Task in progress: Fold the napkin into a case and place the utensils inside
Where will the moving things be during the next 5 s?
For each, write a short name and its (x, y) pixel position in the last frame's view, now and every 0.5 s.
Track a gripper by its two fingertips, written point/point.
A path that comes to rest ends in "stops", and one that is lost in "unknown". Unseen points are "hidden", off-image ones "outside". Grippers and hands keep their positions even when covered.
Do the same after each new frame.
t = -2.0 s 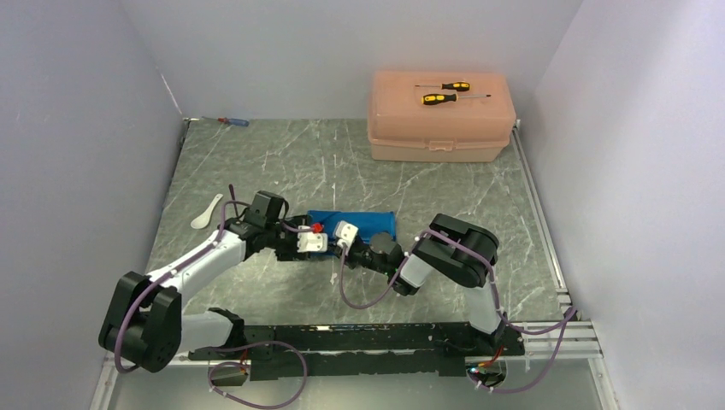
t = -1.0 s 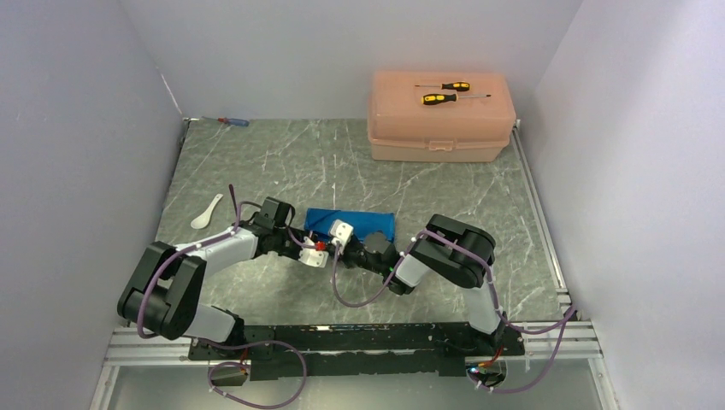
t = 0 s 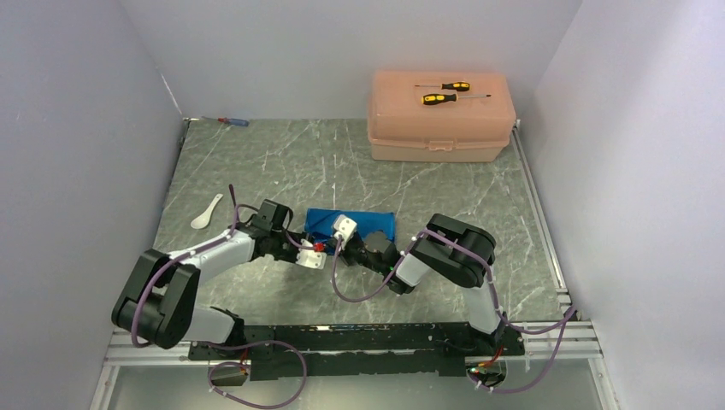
right gripper: (328, 241)/(326, 248) (329, 241)/(327, 248) (330, 240)/(328, 247) (331, 239)/(329, 246) (332, 238)/(330, 245) (333, 238)/(331, 245) (333, 238)/(330, 248) (334, 236)/(329, 255) (338, 231)/(328, 268) (343, 233)/(327, 271) (349, 234)/(326, 274)

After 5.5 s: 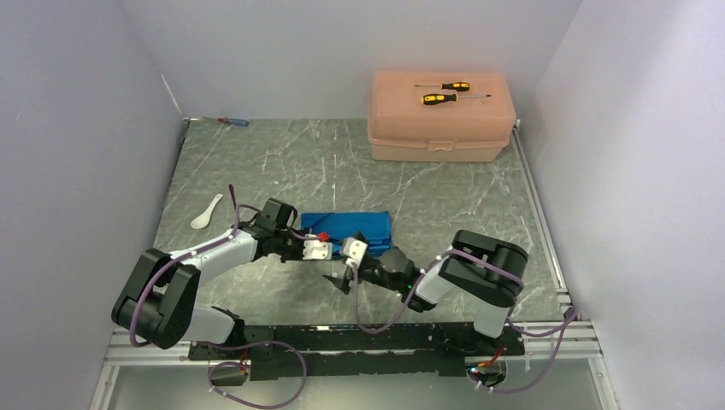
left gripper: (315, 241)/(314, 247) (315, 241)/(314, 247) (315, 240)/(314, 246) (314, 239)/(313, 245) (313, 237)/(313, 243) (311, 236)/(311, 242) (309, 235)/(309, 240) (311, 231)/(311, 237) (312, 231)/(312, 237) (310, 232)/(310, 241) (302, 211)/(304, 257)
right gripper: (353, 236)/(325, 277) (373, 222)/(342, 263) (349, 226)/(323, 269) (339, 231)/(313, 264) (336, 233)/(309, 263) (335, 233)/(307, 260) (337, 230)/(309, 258) (334, 234)/(310, 258) (327, 242)/(315, 255) (324, 243)/(319, 251) (324, 245)/(320, 250)

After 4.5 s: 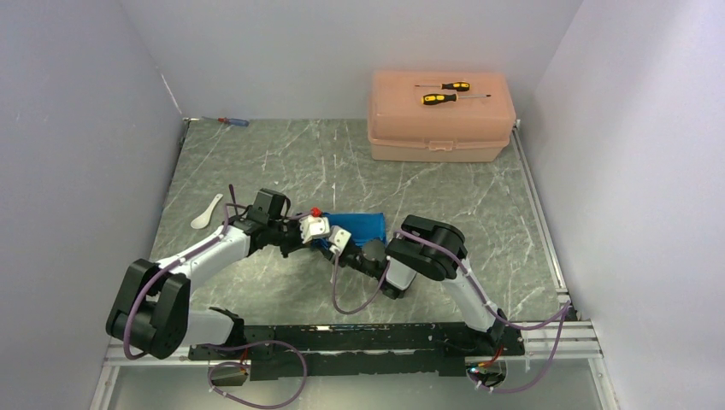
left gripper: (310, 232)/(310, 241) (301, 209)/(304, 258) (307, 221)/(302, 267) (310, 232)/(299, 262) (310, 238)/(301, 258) (310, 242)/(305, 255) (310, 243)/(307, 253) (310, 243)/(307, 253) (310, 243)/(307, 253) (310, 237)/(307, 255) (292, 203)/(301, 241)
right gripper: (324, 243)/(319, 250) (324, 245)/(321, 250) (324, 245)/(321, 250) (323, 244)/(321, 251) (326, 241)/(322, 257) (331, 238)/(324, 265) (332, 234)/(324, 269) (328, 232)/(322, 270) (324, 240)/(321, 263) (323, 248)/(321, 259) (319, 251)/(317, 257)

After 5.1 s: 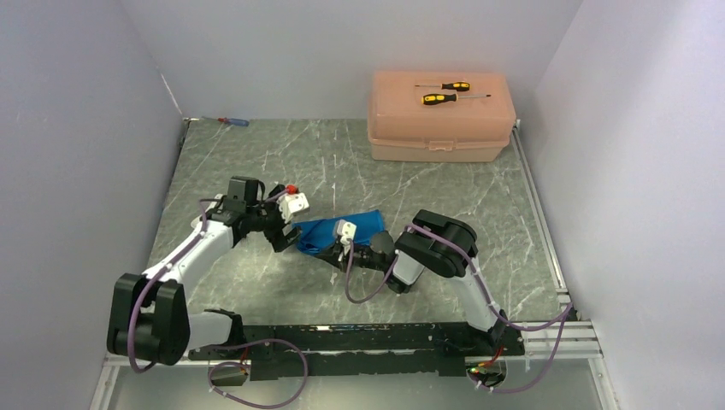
left gripper: (284, 190)/(298, 234) (302, 210)/(311, 230) (306, 217)/(313, 233) (309, 224)/(314, 235) (313, 231)/(315, 238) (311, 227)/(315, 233) (313, 230)/(317, 236) (313, 232)/(316, 239) stops
right gripper: (317, 251)/(315, 256) (316, 253)/(314, 258) (318, 253)/(316, 258) (320, 253)/(318, 258) (322, 253)/(321, 258) (324, 252)/(323, 257) (323, 252)/(322, 258) (323, 252)/(322, 258) (326, 249)/(326, 254) (331, 244)/(334, 249) (337, 238)/(342, 244)

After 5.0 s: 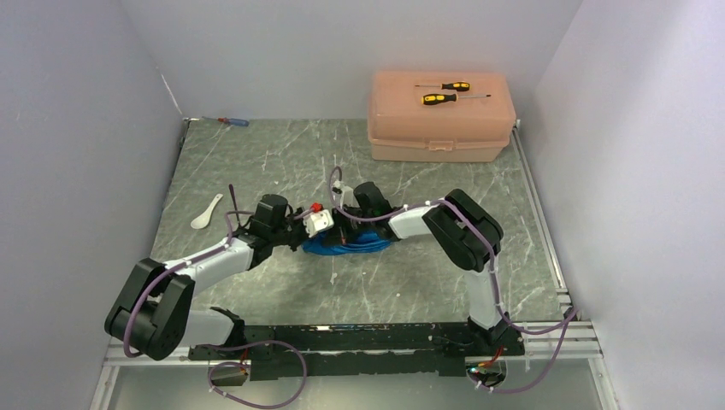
left gripper: (309, 234)/(312, 241) (310, 238)/(311, 245) (310, 239)/(310, 246) (310, 240)/(307, 247) (309, 243)/(305, 249) (309, 243)/(305, 249) (309, 244)/(304, 250) (308, 245)/(304, 250) (307, 246)/(303, 251) (305, 249)/(301, 255) (304, 253)/(299, 258)
right gripper: (338, 238)/(343, 243) (334, 233)/(341, 238) (330, 231)/(337, 235) (321, 236)/(337, 234) (331, 228)/(350, 224) (358, 209)/(365, 231) (374, 201)/(369, 250) (365, 215)/(364, 253) (362, 227)/(364, 242) (363, 223)/(373, 238) (364, 221)/(380, 235)

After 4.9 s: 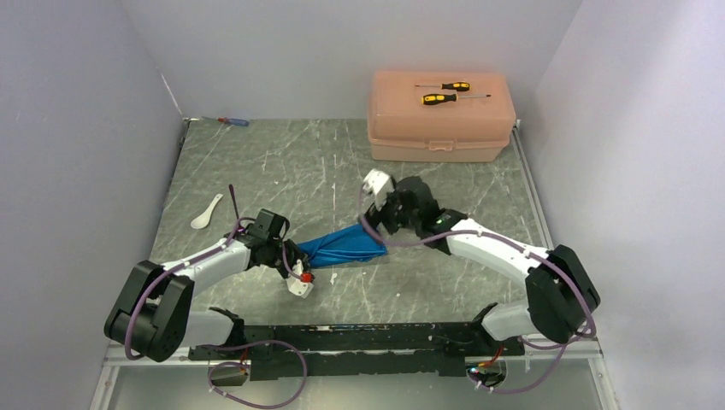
left gripper: (304, 253)/(299, 258) (304, 253)/(299, 258) (304, 253)/(299, 258) (304, 253)/(299, 258) (304, 253)/(299, 258) (304, 253)/(299, 258) (304, 251)/(297, 259) (307, 247)/(299, 259) (317, 244)/(309, 257) (325, 247)/(317, 256) (324, 242)/(317, 251)
right gripper: (365, 220)/(381, 234) (361, 230)/(378, 239) (354, 237)/(367, 245) (346, 242)/(355, 250) (340, 246)/(345, 253) (342, 244)/(350, 245) stops

